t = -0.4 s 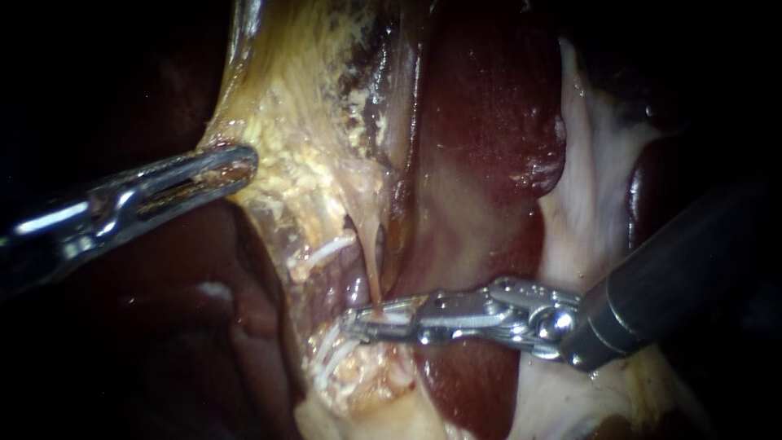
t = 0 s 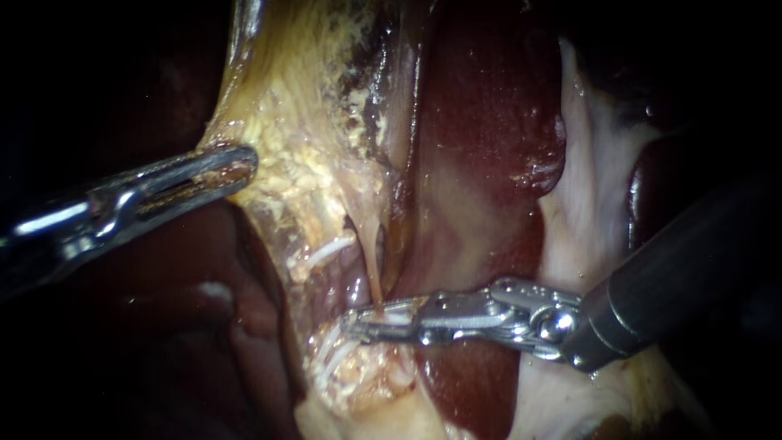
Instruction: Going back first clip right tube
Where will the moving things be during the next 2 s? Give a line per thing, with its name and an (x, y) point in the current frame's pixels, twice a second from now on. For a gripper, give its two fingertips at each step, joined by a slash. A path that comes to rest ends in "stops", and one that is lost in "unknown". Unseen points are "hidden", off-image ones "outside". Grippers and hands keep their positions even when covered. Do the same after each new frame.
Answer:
right gripper: (351, 313)/(345, 330) (379, 293)/(360, 352) (396, 290)/(391, 353) (426, 250)/(424, 324) (457, 211)/(457, 294)

